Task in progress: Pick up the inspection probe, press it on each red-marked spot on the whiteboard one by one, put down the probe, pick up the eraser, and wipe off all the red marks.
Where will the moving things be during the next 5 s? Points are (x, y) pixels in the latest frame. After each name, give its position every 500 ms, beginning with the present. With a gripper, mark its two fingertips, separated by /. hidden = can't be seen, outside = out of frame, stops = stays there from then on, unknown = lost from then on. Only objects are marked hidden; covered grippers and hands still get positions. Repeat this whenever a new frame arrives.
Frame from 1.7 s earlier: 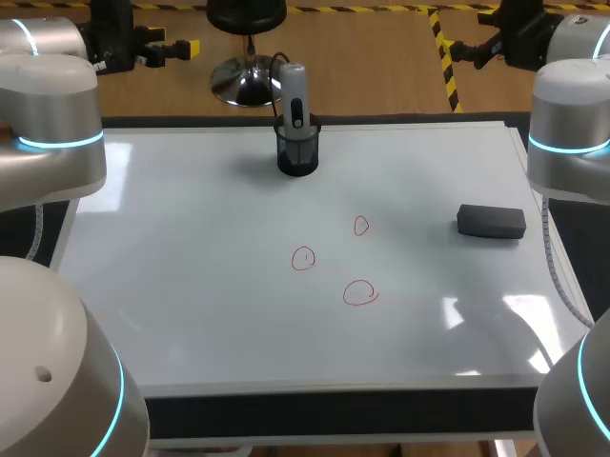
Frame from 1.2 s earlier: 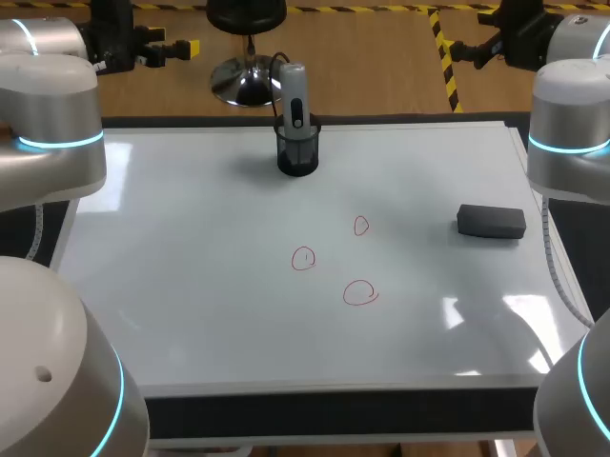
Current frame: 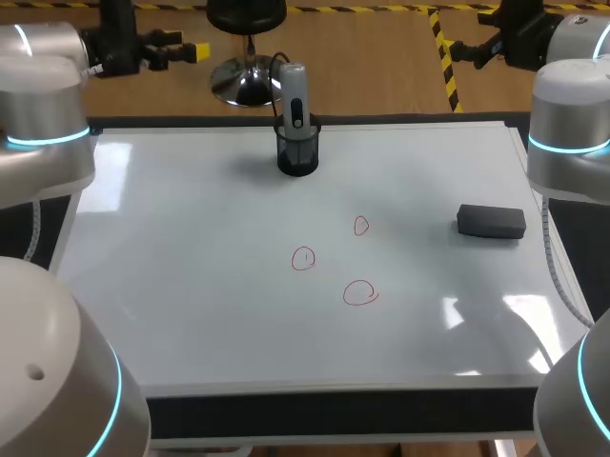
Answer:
robot's left gripper: (182, 36)/(206, 45) (198, 49)/(217, 62) (209, 52)/(220, 66) (220, 60)/(227, 73) (239, 71)/(244, 81) (253, 73)/(257, 82) (269, 77)/(271, 87) (283, 80)/(282, 90) (297, 87)/(295, 97) (298, 94)/(296, 105) (299, 96)/(297, 105)

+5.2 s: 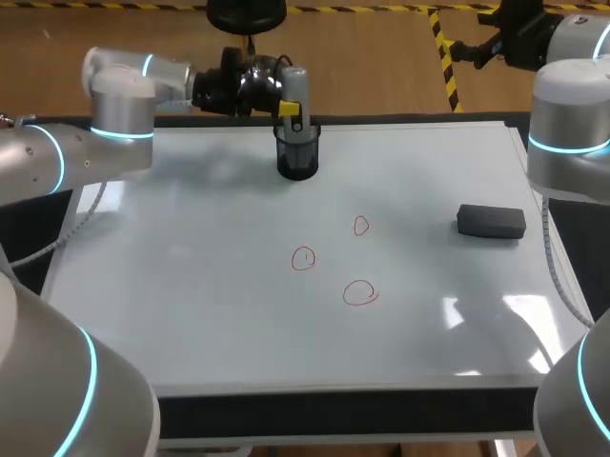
grey inspection probe: (296, 117) (297, 113) (297, 113) (296, 99) (295, 84) (296, 79) (294, 82) (294, 82) (302, 86) (322, 97) (310, 138)
robot's left gripper: (300, 97)/(299, 105) (302, 93)/(300, 103) (302, 92)/(300, 105) (298, 78)/(296, 94) (300, 62)/(298, 80) (300, 56)/(300, 75) (298, 58)/(298, 77) (298, 59)/(298, 78) (303, 62)/(302, 82) (329, 74)/(327, 97) (317, 113)/(316, 135)

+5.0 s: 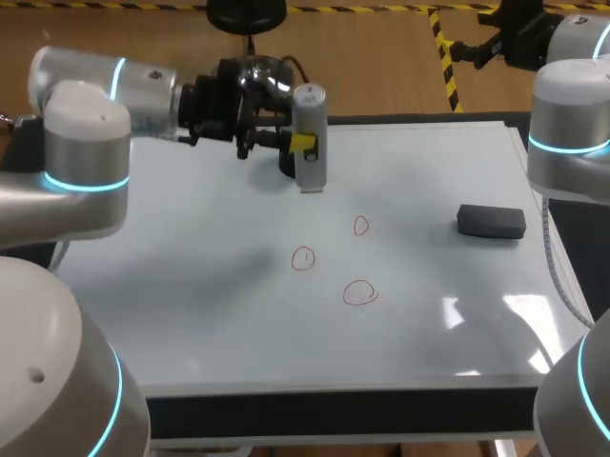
grey inspection probe: (310, 138) (308, 172) (294, 194) (285, 213) (291, 216) (298, 217) (303, 218) stops
robot's left gripper: (317, 113)/(316, 135) (315, 148)/(313, 171) (301, 171)/(299, 194) (292, 190)/(290, 214) (296, 194)/(293, 217) (305, 195)/(302, 216) (311, 197)/(308, 219) stops

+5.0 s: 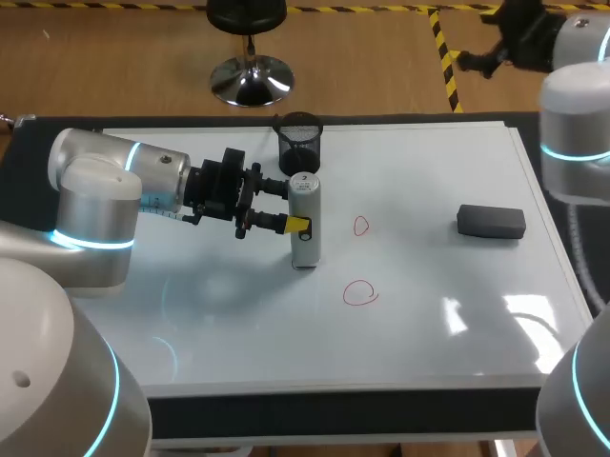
robot's right gripper: (449, 52)/(477, 20) (487, 54)/(505, 13) (491, 52)/(504, 12) (528, 62)/(534, 22) (550, 76)/(548, 43) (550, 72)/(546, 42) (553, 107)/(553, 74) (536, 152)/(538, 116) (524, 188)/(525, 150) (510, 210)/(510, 173) (496, 215)/(495, 179)

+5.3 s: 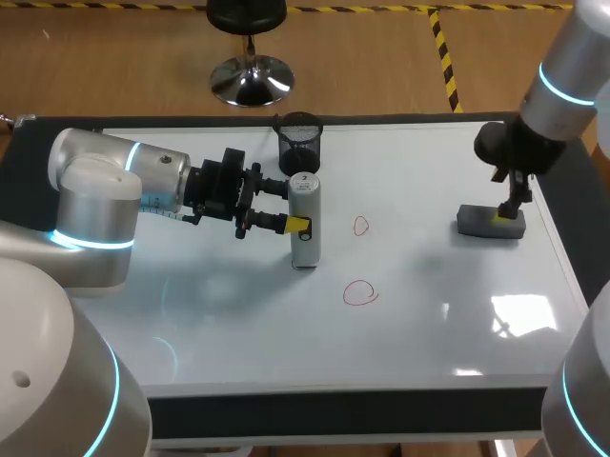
dark grey eraser: (491, 222) (491, 222) (491, 222) (489, 222) (487, 222) (491, 215) (496, 213) (498, 216) (492, 225) (489, 249) (474, 257)
robot's right gripper: (495, 221)/(494, 186) (493, 232)/(492, 197) (490, 243)/(489, 208) (484, 239)/(484, 219) (481, 236)/(482, 216) (482, 231)/(486, 212) (485, 228)/(500, 213) (486, 223)/(507, 216) (481, 227)/(505, 226) (471, 252)/(498, 253) (454, 255)/(482, 257)

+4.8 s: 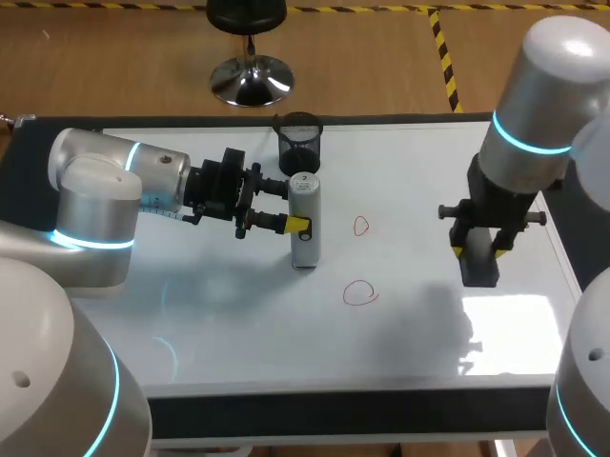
grey inspection probe: (305, 220) (305, 220) (299, 219) (282, 217) (257, 218) (223, 223) (201, 230) (183, 238) (169, 245) stops
dark grey eraser: (478, 256) (473, 258) (474, 258) (474, 258) (474, 258) (474, 258) (474, 258) (474, 258) (474, 258) (457, 253) (428, 272)
robot's left gripper: (311, 200)/(309, 221) (311, 200)/(309, 221) (311, 198)/(308, 219) (290, 194)/(287, 216) (265, 194)/(262, 217) (230, 200)/(226, 223) (192, 206)/(188, 228) (172, 223)/(169, 246) stops
robot's right gripper: (460, 255)/(488, 257) (454, 256)/(482, 257) (454, 256)/(482, 258) (454, 256)/(482, 257) (454, 256)/(482, 257) (454, 256)/(482, 258) (454, 256)/(482, 258) (454, 256)/(482, 258) (454, 256)/(482, 258) (441, 246)/(470, 249) (410, 264)/(440, 267)

